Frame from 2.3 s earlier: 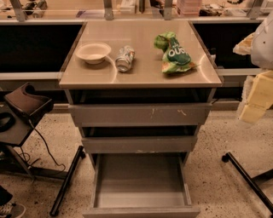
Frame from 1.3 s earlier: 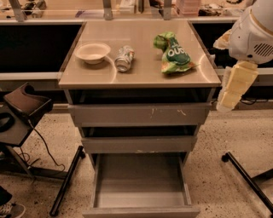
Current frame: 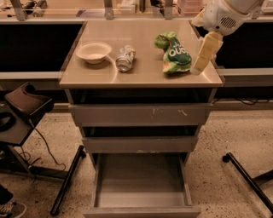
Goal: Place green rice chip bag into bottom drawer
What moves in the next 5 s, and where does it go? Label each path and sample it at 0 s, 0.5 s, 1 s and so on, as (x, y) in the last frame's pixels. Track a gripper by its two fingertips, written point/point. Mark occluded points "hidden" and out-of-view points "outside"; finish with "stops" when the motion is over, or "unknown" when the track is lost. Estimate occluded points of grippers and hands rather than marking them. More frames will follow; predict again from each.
green rice chip bag: (174, 54) (174, 54) (174, 54) (174, 54) (174, 54) (173, 54) (171, 55) (170, 56) (174, 60) (191, 57) (202, 58)
robot gripper: (194, 73)/(192, 23) (186, 60)/(190, 18) (177, 47)/(188, 13) (173, 53)/(181, 25) (167, 62)/(174, 36) (163, 69)/(168, 45) (163, 68)/(167, 49) (162, 65)/(165, 54) (169, 65)/(171, 57) (188, 61)/(190, 52) (199, 62)/(200, 52)

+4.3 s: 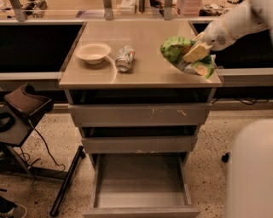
green rice chip bag: (187, 57) (198, 58) (196, 75) (192, 81) (194, 93) (186, 112) (182, 121) (176, 133) (163, 160) (160, 161) (157, 161)
robot gripper: (184, 60)/(186, 52) (195, 62)/(197, 52) (193, 78)/(195, 69) (190, 84)/(191, 74) (191, 96)/(192, 86) (183, 115)/(184, 105) (179, 123)/(180, 113) (173, 135)/(174, 125) (160, 162)/(161, 154) (157, 162)/(158, 155) (153, 163)/(155, 155)

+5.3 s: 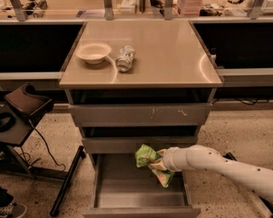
green rice chip bag: (154, 164) (153, 170) (153, 173) (152, 175) (152, 177) (152, 179) (153, 181) (152, 182) (153, 183) (152, 184) (151, 185)
robot gripper: (151, 166)/(153, 159) (150, 171)/(152, 165) (150, 174)/(151, 168) (149, 176)/(151, 170) (148, 178)/(150, 172) (149, 180)/(151, 174) (150, 181)/(152, 175) (149, 182)/(151, 176) (149, 183)/(151, 177) (148, 187)/(153, 173) (147, 190)/(155, 169)

